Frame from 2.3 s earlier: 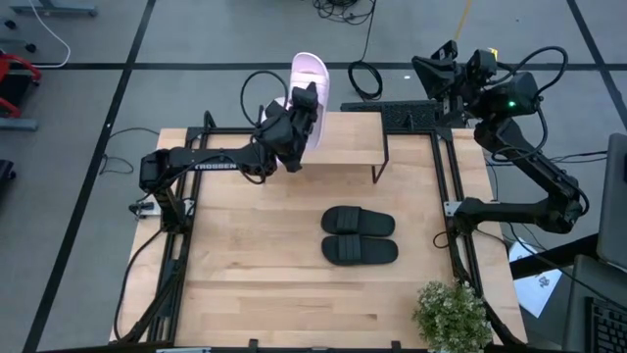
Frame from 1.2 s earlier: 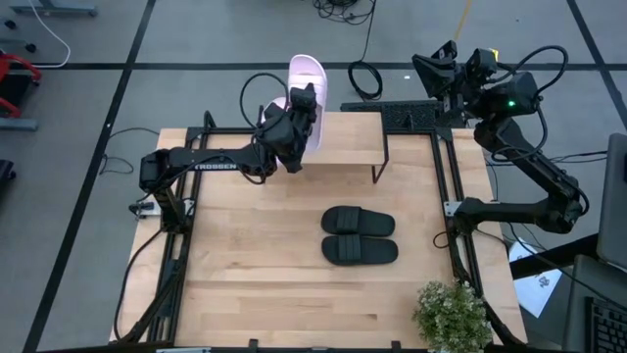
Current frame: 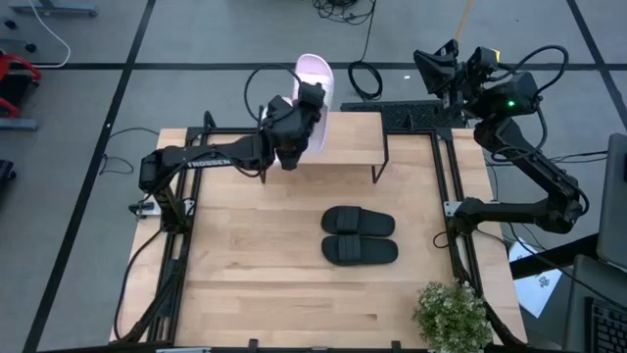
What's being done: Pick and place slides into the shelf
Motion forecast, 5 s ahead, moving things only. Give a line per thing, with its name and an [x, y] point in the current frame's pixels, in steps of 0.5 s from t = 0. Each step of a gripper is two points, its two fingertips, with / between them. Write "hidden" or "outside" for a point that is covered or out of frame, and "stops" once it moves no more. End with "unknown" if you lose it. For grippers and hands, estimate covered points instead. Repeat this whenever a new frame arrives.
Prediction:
pink slide sandal: [312, 104] [317, 106] [321, 104] [317, 88] [305, 97] [313, 118] [313, 127] [313, 129] stops
robot's left gripper: [318, 86]/[319, 83] [329, 90]/[330, 87] [326, 89]/[326, 86] [315, 63]/[316, 59] [307, 75]/[308, 71] [321, 99]/[322, 95] [318, 109]/[319, 106] [316, 114]/[318, 110] [312, 115]/[313, 111] stops

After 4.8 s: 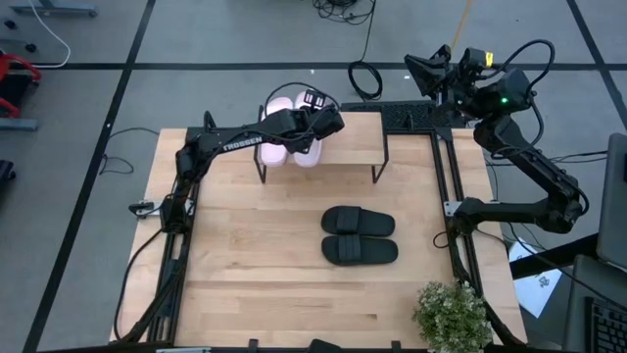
robot's left gripper: [309, 115]/[311, 112] [309, 118]/[310, 114] [310, 121]/[311, 117] [308, 120]/[309, 116] [310, 122]/[312, 118] [315, 128]/[316, 124] [310, 128]/[312, 125] [288, 127]/[292, 127] [297, 144]/[301, 144] stops
robot's right gripper: [407, 59]/[407, 58] [407, 59]/[407, 58] [406, 61]/[406, 60] [406, 61]/[406, 60] [406, 63]/[406, 62] [406, 63]/[406, 61] [393, 89]/[393, 87] [389, 162]/[389, 161] [375, 196]/[375, 195] [365, 213]/[365, 213] [363, 215]/[364, 215]

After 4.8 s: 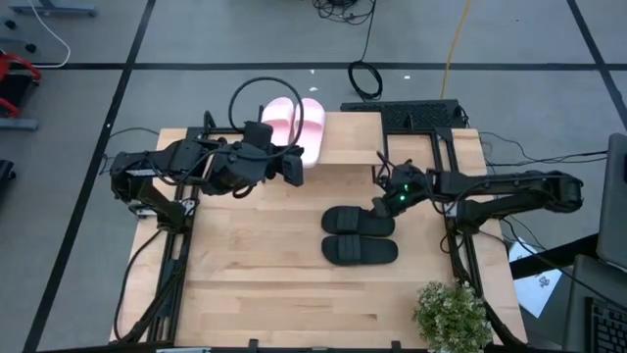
robot's left gripper: [299, 147]/[303, 149] [299, 147]/[303, 148] [299, 145]/[303, 148] [298, 144]/[302, 146] [302, 152]/[306, 154] [302, 152]/[306, 154] [303, 159]/[306, 161] stops
robot's right gripper: [365, 218]/[365, 218] [363, 214]/[364, 214] [351, 215]/[351, 215] [345, 220]/[345, 219] [343, 211]/[343, 210] [347, 225]/[347, 225] [353, 226]/[354, 226] [358, 239]/[357, 236] [364, 220]/[359, 210] [367, 220]/[362, 212] [356, 221]/[350, 214]

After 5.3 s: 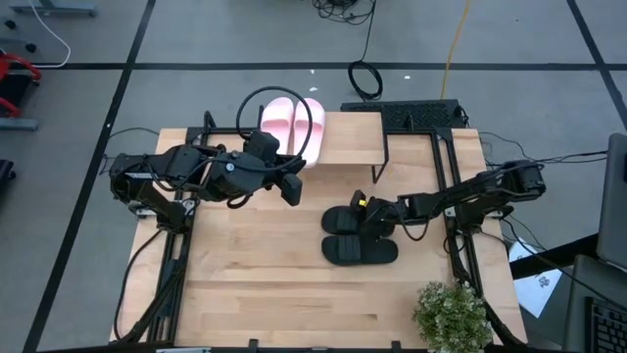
black slide sandal: [358, 222] [358, 221] [347, 210] [353, 179] [360, 148] [360, 137] [364, 133] [368, 135] stops
robot's right gripper: [353, 216]/[347, 210] [350, 210]/[350, 210] [345, 198]/[345, 198] [363, 160]/[363, 160] [370, 131]/[370, 131] [371, 118]/[371, 118] [375, 118]/[375, 118] [377, 118]/[377, 118] [377, 122]/[377, 122] [377, 123]/[378, 122] [375, 128]/[378, 119]

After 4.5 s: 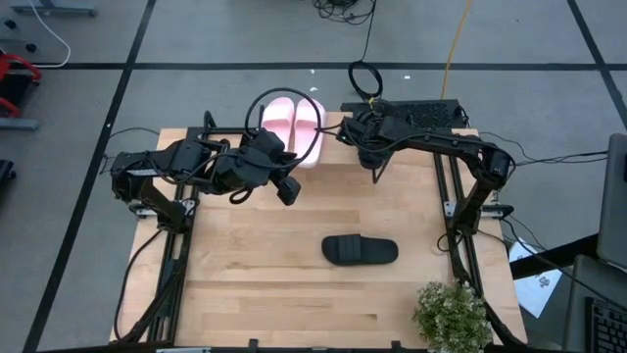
robot's right gripper: [377, 123]/[378, 122] [375, 128]/[378, 119] [374, 131]/[377, 121] [377, 137]/[380, 127] [370, 194]/[368, 181] [359, 237]/[351, 229] [368, 254]/[359, 250] [364, 251]/[356, 248] [357, 249]/[351, 246] [349, 243]/[348, 242] [347, 234]/[346, 233]

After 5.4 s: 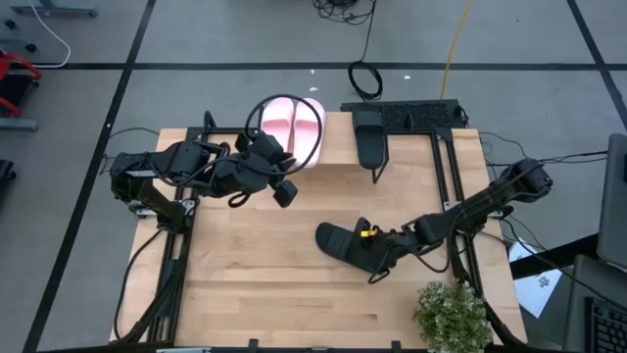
black slide sandal: [351, 247] [351, 247] [349, 241] [343, 188] [330, 143] [334, 127] [336, 125] [339, 127] [341, 130] stops
robot's left gripper: [292, 155]/[295, 159] [292, 154]/[295, 158] [292, 154]/[295, 158] [289, 153]/[292, 158] [254, 125]/[258, 129] [251, 120]/[255, 124] [249, 114]/[253, 118] stops
robot's right gripper: [357, 248]/[352, 242] [347, 245]/[342, 239] [342, 231]/[342, 231] [345, 174]/[345, 174] [339, 127]/[339, 127] [342, 111]/[342, 111] [343, 109]/[343, 109] [348, 111]/[348, 111] [352, 115]/[352, 115] stops

